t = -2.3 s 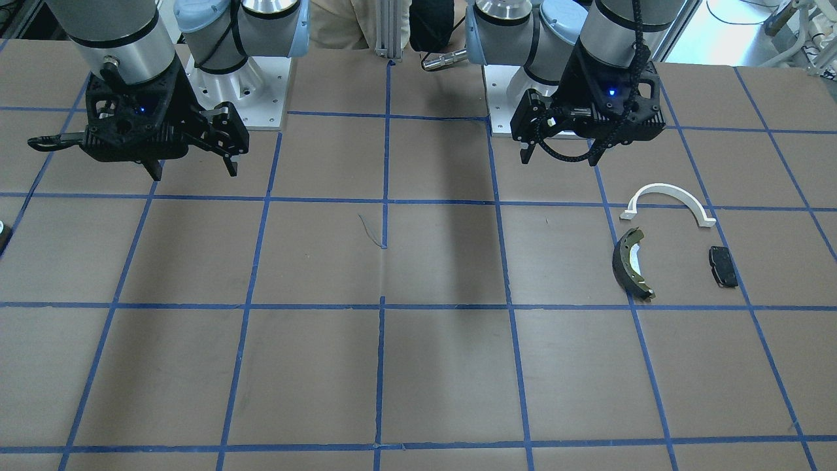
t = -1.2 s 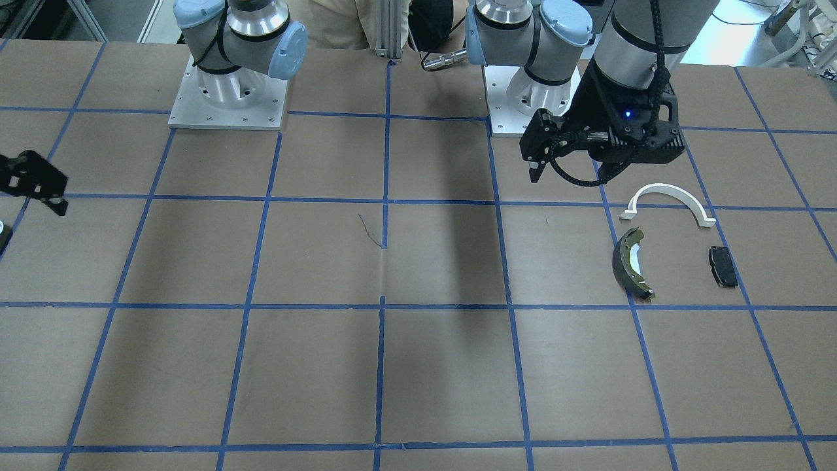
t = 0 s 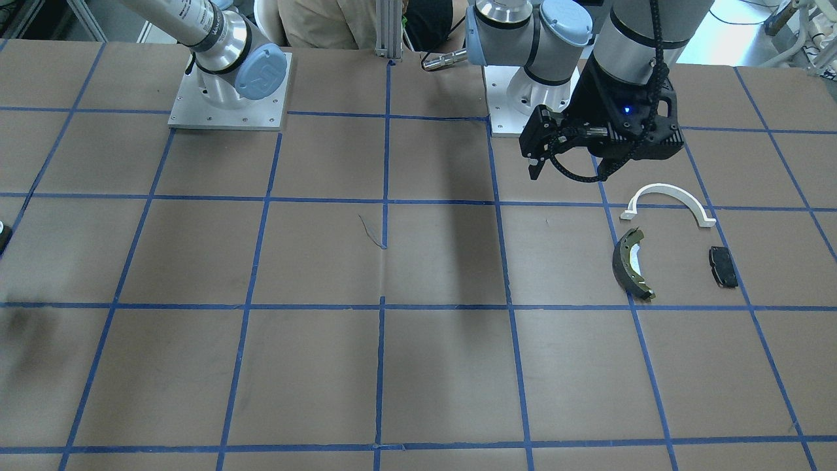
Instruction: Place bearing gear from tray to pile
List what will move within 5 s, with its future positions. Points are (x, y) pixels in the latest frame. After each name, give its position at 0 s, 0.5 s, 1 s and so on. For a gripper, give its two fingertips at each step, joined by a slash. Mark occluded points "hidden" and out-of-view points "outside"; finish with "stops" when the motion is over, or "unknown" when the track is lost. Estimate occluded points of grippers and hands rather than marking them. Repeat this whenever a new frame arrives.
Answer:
robot's right gripper: outside outside outside outside outside outside outside outside (145, 326)/(128, 330) (329, 284)/(316, 285) (411, 257)/(399, 258)

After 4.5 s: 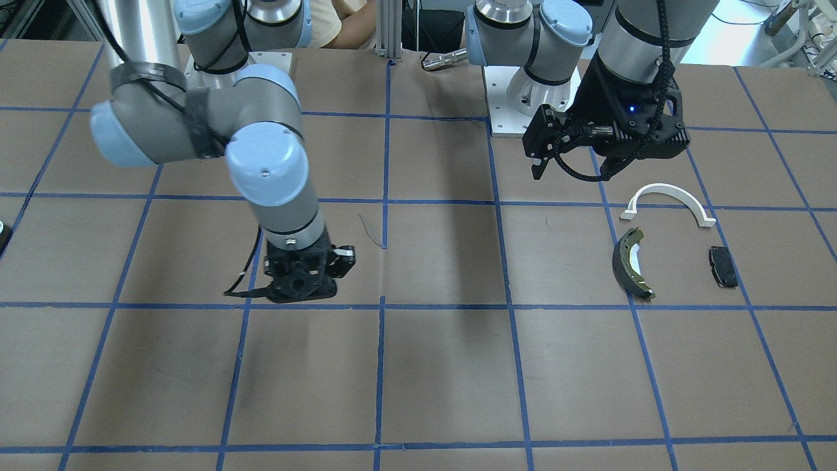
robot's left gripper: (599, 178)/(537, 177) (600, 178)/(537, 177) (600, 178)/(537, 176) (594, 185)/(533, 184) (534, 238)/(478, 237) (459, 267)/(412, 267) (449, 266)/(406, 268) (443, 267)/(406, 268) (428, 267)/(410, 267) (434, 271)/(421, 271) (509, 265)/(496, 265)
robot's right gripper: (325, 285)/(311, 287) (409, 258)/(397, 259) (432, 258)/(412, 260) (375, 276)/(327, 282) (197, 294)/(140, 301) (25, 291)/outside outside outside outside outside outside

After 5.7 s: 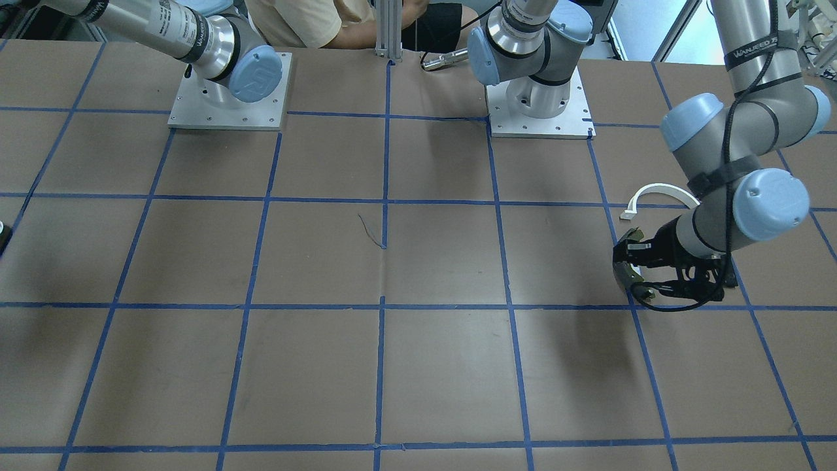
robot's left gripper: (641, 265)/(628, 264) (678, 271)/(666, 269) (682, 271)/(662, 267) (700, 272)/(656, 263) (683, 274)/(636, 266) (637, 276)/(586, 273) (587, 275)/(537, 275) (508, 283)/(460, 286) (437, 286)/(393, 288) (428, 282)/(388, 282) (419, 289)/(404, 289)
robot's right gripper: outside outside (86, 304)/(68, 305) (274, 276)/(258, 274) (373, 274)/(358, 272) (415, 278)/(401, 276) (407, 284)/(365, 280) (310, 280)/(255, 278) (249, 225)/(183, 226) (244, 190)/(178, 194) (233, 196)/(166, 197)

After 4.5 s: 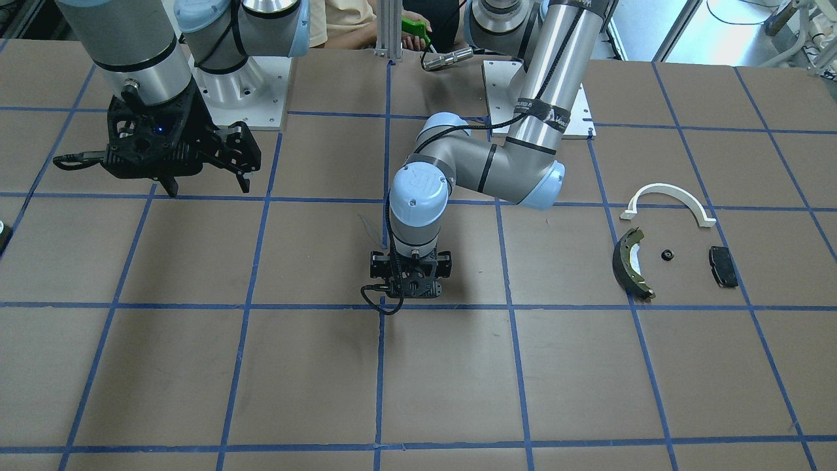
robot's left gripper: (428, 282)/(388, 282) (419, 289)/(404, 289) (451, 296)/(435, 297) (564, 280)/(548, 279) (662, 274)/(647, 271) (686, 277)/(672, 274) (695, 276)/(671, 271) (708, 276)/(661, 267) (649, 235)/(593, 232) (598, 193)/(535, 190) (592, 172)/(528, 168)
robot's right gripper: (244, 189)/(178, 193) (234, 196)/(167, 197) (232, 191)/(164, 193) (229, 174)/(160, 176) (222, 174)/(154, 172) stops

